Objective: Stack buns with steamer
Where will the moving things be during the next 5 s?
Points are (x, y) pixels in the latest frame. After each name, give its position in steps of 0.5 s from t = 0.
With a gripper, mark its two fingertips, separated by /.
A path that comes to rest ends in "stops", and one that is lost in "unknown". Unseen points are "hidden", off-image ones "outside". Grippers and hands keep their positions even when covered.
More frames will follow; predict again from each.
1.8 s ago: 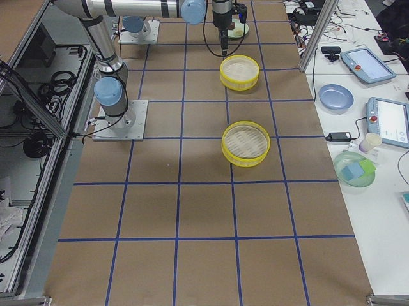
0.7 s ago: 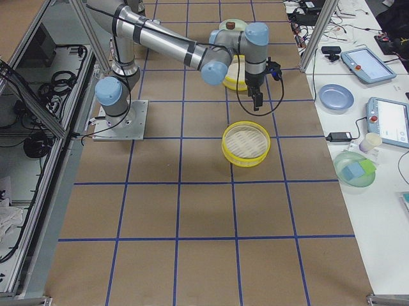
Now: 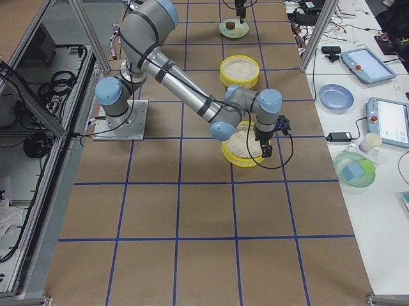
yellow steamer basket: (246, 144) (246, 144) (246, 141) (247, 133) (247, 124) (247, 114) (246, 102) (244, 89) (242, 77) (242, 62) (242, 51)
white bun: (238, 31) (238, 31) (238, 33) (240, 40) (241, 46) (242, 51) hidden hidden hidden hidden hidden
robot's left gripper: (238, 16)/(242, 23) (237, 25)/(241, 32) (239, 30)/(240, 32) (246, 24)/(247, 25) (249, 38)/(250, 38) (242, 55)/(243, 55) (237, 55)/(244, 57) (236, 54)/(245, 56) (240, 34)/(247, 39) (238, 13)/(242, 19) (228, 13)/(230, 20)
robot's right gripper: (258, 141)/(264, 157) (251, 153)/(255, 169) (251, 161)/(252, 164) (255, 156)/(256, 158) (257, 139)/(257, 141) (254, 132)/(255, 133) (251, 117)/(251, 118) (248, 105)/(248, 106) (245, 92)/(245, 93) (241, 68)/(241, 69) (239, 62)/(239, 63)

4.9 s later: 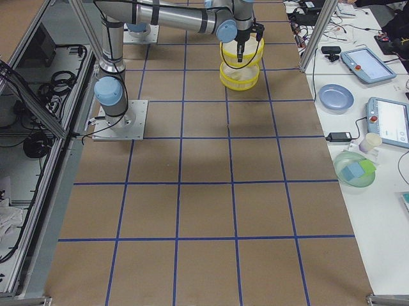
yellow steamer basket: (242, 50) (241, 55) (241, 59) (241, 63) stops
brown bun: hidden hidden hidden hidden hidden hidden hidden (244, 41) (245, 45) (247, 51) (248, 56)
robot's left gripper: (229, 12)/(232, 20) (225, 15)/(227, 22) (225, 18)/(227, 25) (227, 22)/(228, 29) (231, 26)/(231, 29) (239, 20)/(240, 21) (246, 24)/(247, 24) (247, 40)/(248, 40) (242, 48)/(246, 49) (239, 45)/(248, 46) (241, 29)/(248, 32)
robot's right gripper: (240, 61)/(240, 62) (237, 68)/(237, 69) (238, 72)/(238, 73) (239, 75)/(239, 76) (239, 76)/(239, 77) (243, 71)/(242, 78) (240, 52)/(240, 64) (219, 27)/(223, 39) stops

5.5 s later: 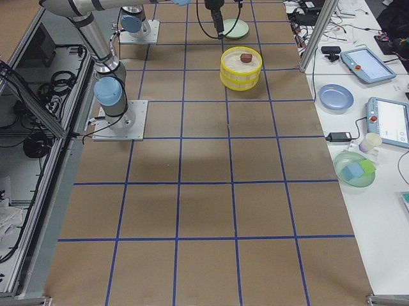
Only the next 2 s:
robot's left gripper: (236, 3)/(240, 8) outside outside stops
robot's right gripper: (218, 29)/(222, 40) (219, 29)/(222, 40) (219, 29)/(222, 40) (223, 35)/(225, 47) (223, 38)/(224, 50)

